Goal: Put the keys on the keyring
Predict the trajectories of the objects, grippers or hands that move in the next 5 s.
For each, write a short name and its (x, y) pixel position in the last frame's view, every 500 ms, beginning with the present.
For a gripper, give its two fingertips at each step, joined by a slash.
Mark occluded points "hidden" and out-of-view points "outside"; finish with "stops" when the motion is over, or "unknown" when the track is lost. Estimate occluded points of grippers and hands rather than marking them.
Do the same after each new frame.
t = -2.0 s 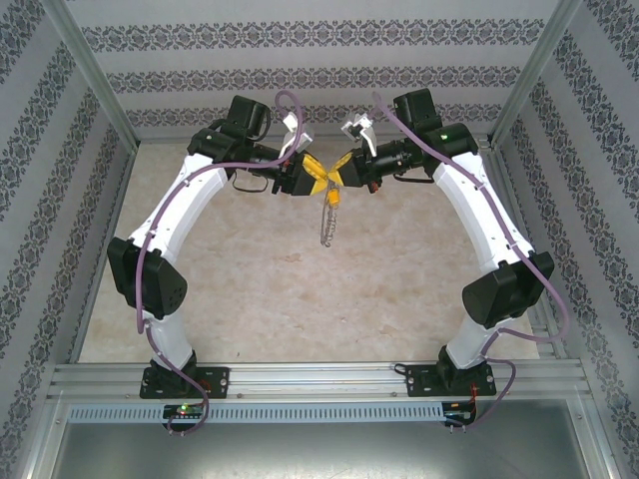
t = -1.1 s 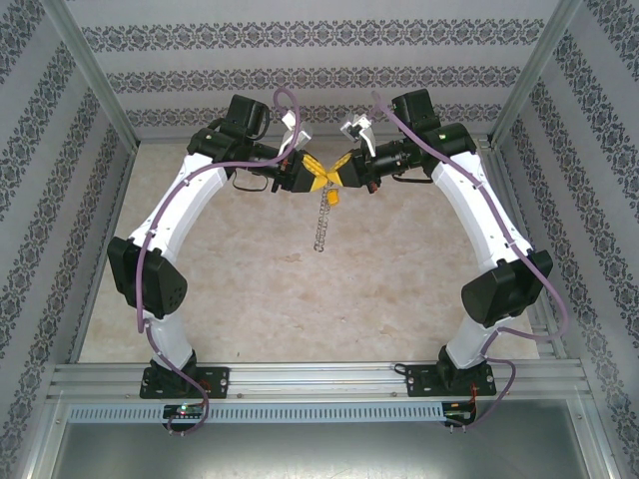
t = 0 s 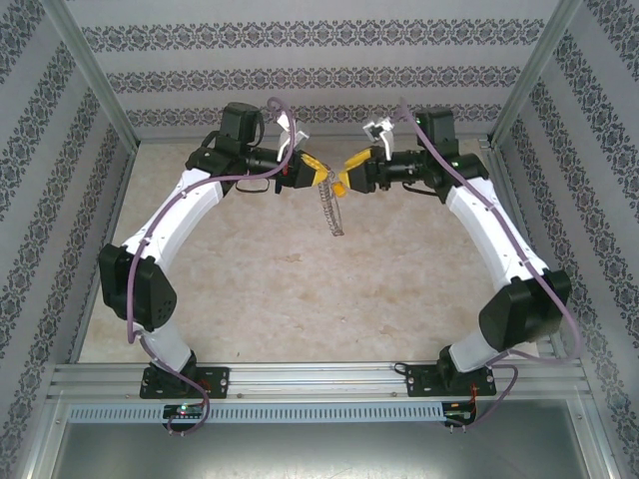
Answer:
large metal keyring with small rings: (332, 205) (329, 204) (324, 205) (323, 202) (321, 200) (316, 207) (321, 207) (321, 204) (332, 198) (334, 213) (329, 213)
key with yellow tag: (337, 185) (333, 183) (332, 183) (331, 183) (330, 183) (326, 183) (326, 178) (327, 182) (338, 182) (336, 192) (333, 197)
robot's left gripper: (326, 174)/(326, 175) (325, 171)/(325, 171) (324, 169)/(324, 169) (325, 167)/(325, 167) (325, 166)/(325, 166) (325, 166)/(325, 166) (326, 165)/(326, 165) (325, 163)/(325, 163) (315, 153)/(316, 165) (317, 175)/(317, 182) (320, 177)/(319, 184)
robot's right gripper: (340, 176)/(346, 167) (343, 182)/(345, 173) (334, 190)/(334, 184) (329, 195)/(329, 195) (330, 200)/(332, 193) (342, 178)/(344, 171) (330, 173)/(331, 166) (328, 168)/(328, 168) (336, 166)/(336, 166) (332, 182)/(332, 181) (330, 184)/(330, 184)

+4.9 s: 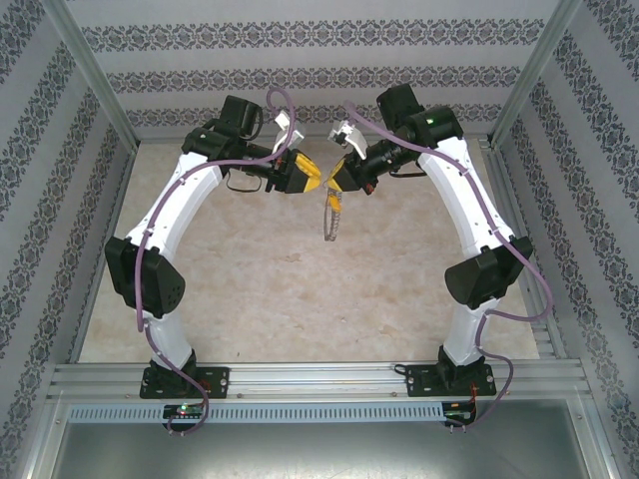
robot's left gripper: (319, 177)/(319, 183) (323, 180)/(322, 187) (323, 181)/(323, 187) (325, 181)/(325, 184) (325, 181)/(325, 184) (326, 183)/(326, 183) (328, 184)/(328, 184) (337, 187)/(337, 187) (337, 180)/(337, 180) (336, 176)/(336, 176) (336, 175)/(336, 175)
robot's right gripper: (330, 184)/(330, 184) (329, 184)/(329, 184) (329, 184)/(329, 184) (328, 183)/(328, 183) (329, 183)/(329, 182) (330, 183)/(330, 183) (331, 183)/(334, 177) (352, 169)/(358, 159) (351, 186)/(355, 181) (337, 194)/(339, 189) (354, 183)/(358, 176)

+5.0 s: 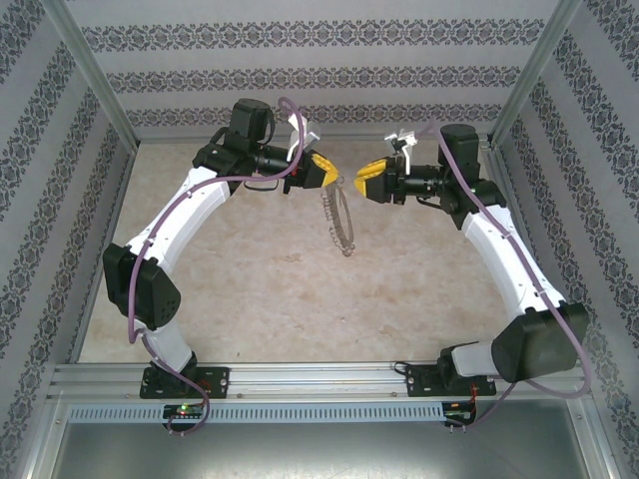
large metal keyring with small rings: (339, 217) (335, 215) (331, 212) (327, 208) (323, 205) (330, 215) (318, 221) (323, 216) (322, 219) (324, 221) (327, 212)
robot's left gripper: (336, 175)/(336, 175) (337, 173)/(337, 173) (337, 172)/(337, 172) (331, 166)/(332, 174) (315, 170)/(316, 180) (313, 190)/(314, 198) (315, 181)/(316, 188) (321, 183)/(320, 188) (323, 185)/(322, 189) (323, 187)/(323, 187) (326, 177)/(326, 178)
robot's right gripper: (354, 183)/(358, 176) (344, 181)/(346, 174) (341, 178)/(341, 176) (339, 170)/(339, 170) (329, 172)/(329, 172) (329, 186)/(329, 186) (329, 186)/(329, 185) (327, 183)/(327, 183) (326, 184)/(326, 184) (326, 185)/(327, 184) (360, 180)/(367, 172)

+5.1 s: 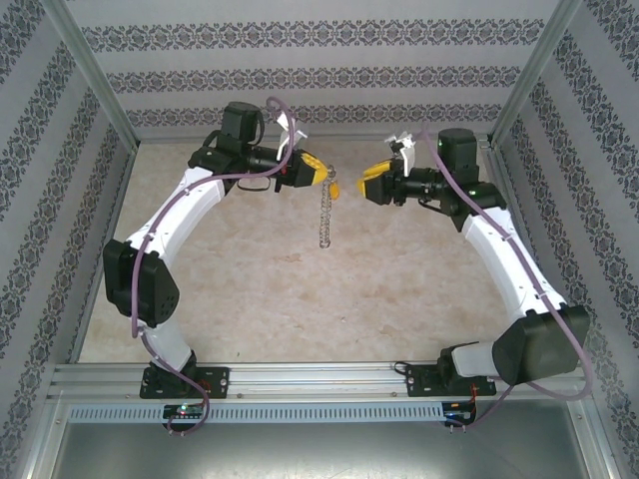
large metal keyring with small rings: (326, 210) (329, 196) (328, 197) (327, 199) (324, 197) (321, 196) (324, 195) stops
robot's left gripper: (326, 174)/(326, 174) (327, 164)/(327, 164) (327, 163)/(327, 163) (328, 162)/(328, 162) (329, 165)/(329, 165) (329, 162)/(329, 162) stops
robot's right gripper: (357, 184)/(364, 175) (340, 189)/(344, 180) (333, 183)/(336, 176) (332, 184)/(332, 184) (327, 188)/(327, 188) (321, 191)/(323, 185) (346, 189)/(350, 182) (344, 169)/(346, 165) (338, 159)/(341, 152) (336, 158)/(337, 156) (332, 162)/(334, 159)

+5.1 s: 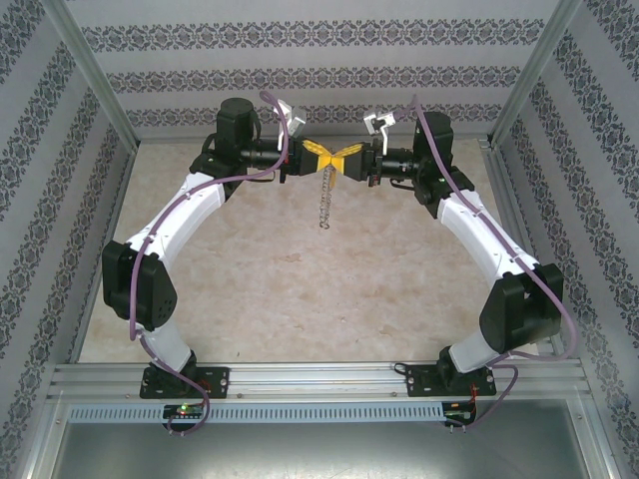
large metal keyring with small rings: (326, 196) (329, 196) (332, 195) (333, 201) (334, 208) (335, 215) (333, 221) (323, 218) (329, 216) (329, 218) (323, 215)
key with yellow tag: (332, 175) (334, 175) (334, 175) (335, 182) (336, 190) (336, 198) (334, 197) stops
robot's left gripper: (330, 158)/(330, 158) (330, 158)/(330, 158) (330, 157)/(330, 157) (320, 151)/(321, 158) (308, 154)/(309, 164) (306, 176)/(307, 184) (317, 184)/(317, 189) (325, 182)/(325, 188) (326, 182)/(326, 189) (326, 183)/(326, 189) (326, 177)/(325, 184)
robot's right gripper: (332, 161)/(333, 159) (334, 161)/(336, 157) (336, 158)/(336, 158) (337, 154)/(337, 154) (325, 172)/(326, 172) (334, 185)/(335, 185) stops

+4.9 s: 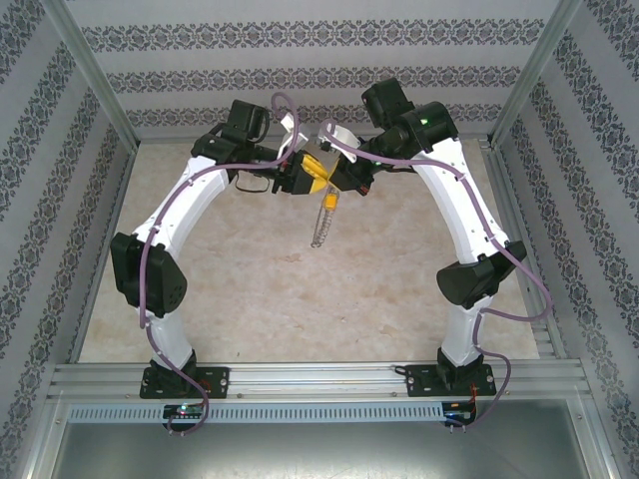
large metal keyring with small rings: (323, 216) (323, 215) (324, 218) (330, 220) (335, 210) (329, 212) (328, 210) (329, 207) (344, 212) (326, 202) (329, 211)
robot's right gripper: (330, 183)/(330, 183) (332, 183)/(332, 183) (330, 183)/(331, 183) (331, 183)/(331, 183) (359, 179)/(367, 168) (350, 190)/(354, 180) (340, 196)/(341, 189) (338, 196)/(338, 196) (334, 201)/(336, 195) (348, 188)/(350, 181) (338, 180)/(339, 174)

